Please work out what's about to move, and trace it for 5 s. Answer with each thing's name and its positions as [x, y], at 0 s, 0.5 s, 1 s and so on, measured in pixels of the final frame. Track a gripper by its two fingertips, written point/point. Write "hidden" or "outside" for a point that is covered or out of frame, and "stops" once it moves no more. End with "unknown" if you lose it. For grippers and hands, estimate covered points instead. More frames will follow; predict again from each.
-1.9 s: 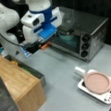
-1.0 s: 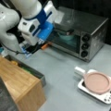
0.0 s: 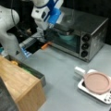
glass oven door: [62, 39] [62, 39] [62, 39] [62, 39] [62, 40] [61, 40] [58, 42] [54, 48] [54, 50] [53, 51] [53, 53]
gripper: [52, 26]/[59, 15] [54, 23]/[61, 12] [57, 23]/[64, 11] [59, 23]/[66, 12] [59, 26]/[65, 15] [59, 29]/[65, 17] [57, 36]/[62, 24] [51, 50]/[55, 37] [50, 52]/[54, 40] [48, 54]/[52, 42] [46, 56]/[51, 44]

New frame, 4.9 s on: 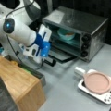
glass oven door: [53, 52] [53, 55] stops
gripper: [46, 56]/[51, 44] [45, 53]/[50, 40] [45, 51]/[50, 38] [48, 48]/[51, 36] [50, 47]/[51, 35] [51, 47]/[49, 36] [53, 49]/[49, 39] [55, 46]/[50, 36] [56, 44]/[52, 34] [58, 46]/[53, 36] [59, 45]/[54, 35]

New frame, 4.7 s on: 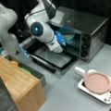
metal oven tray: [68, 39] [68, 39] [68, 39] [68, 39] [68, 39] [68, 39] [67, 39] [67, 40] [66, 42] [64, 43] [63, 44]
teal bowl: [66, 34] [66, 34] [66, 33] [66, 33] [67, 33] [67, 34] [67, 34] [66, 35] [65, 36] [63, 37] [62, 37]
orange toy food: [69, 34] [69, 34] [70, 34] [70, 34] [70, 34] [70, 34] [70, 35] [68, 36] [67, 37] [66, 38] [65, 39]
gripper: [59, 45]/[53, 36] [60, 44]/[54, 35] [60, 45]/[55, 35] [60, 44]/[55, 36] [58, 41]/[57, 39] [58, 41]/[57, 39] [58, 41]/[57, 40] [57, 42]/[56, 40] [55, 44]/[55, 42] [53, 46]/[52, 44] [53, 46]/[52, 44]

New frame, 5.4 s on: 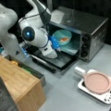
gripper: [53, 47]/[52, 44] [54, 50]/[50, 42] [54, 51]/[49, 41] [53, 52]/[48, 42] [52, 51]/[48, 40] [51, 48]/[48, 36] [53, 44]/[52, 33] [55, 44]/[54, 33] [56, 47]/[56, 35] [58, 48]/[58, 37] [61, 50]/[60, 39]

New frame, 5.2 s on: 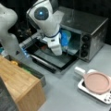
teal bowl: [61, 38] [61, 38] [61, 38] [61, 39] [61, 39] [60, 38] [59, 37] [58, 38] [59, 39] [60, 41] [62, 44]
gripper: [61, 50]/[60, 39] [61, 50]/[60, 39] [61, 49]/[61, 41] [61, 45]/[61, 45] [61, 45]/[61, 45] [60, 44]/[59, 43] [58, 44]/[58, 44] [58, 45]/[58, 44] [57, 45]/[57, 45] [56, 47]/[57, 46] [56, 48]/[56, 48]

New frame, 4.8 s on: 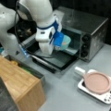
teal bowl: [61, 42] [64, 46] [74, 56] [79, 71] [81, 85] [82, 96] [83, 102] [83, 105] [80, 107] stops
orange toy food: [63, 44] [66, 47] [76, 57] [81, 73] [84, 88] hidden hidden hidden hidden hidden [83, 109]
gripper: [56, 48]/[56, 47] [58, 51]/[58, 51] [68, 61]/[68, 60] [72, 77]/[73, 76] [71, 92]/[71, 92] [74, 107]/[74, 107] outside outside outside outside/[78, 108] outside/[78, 96]

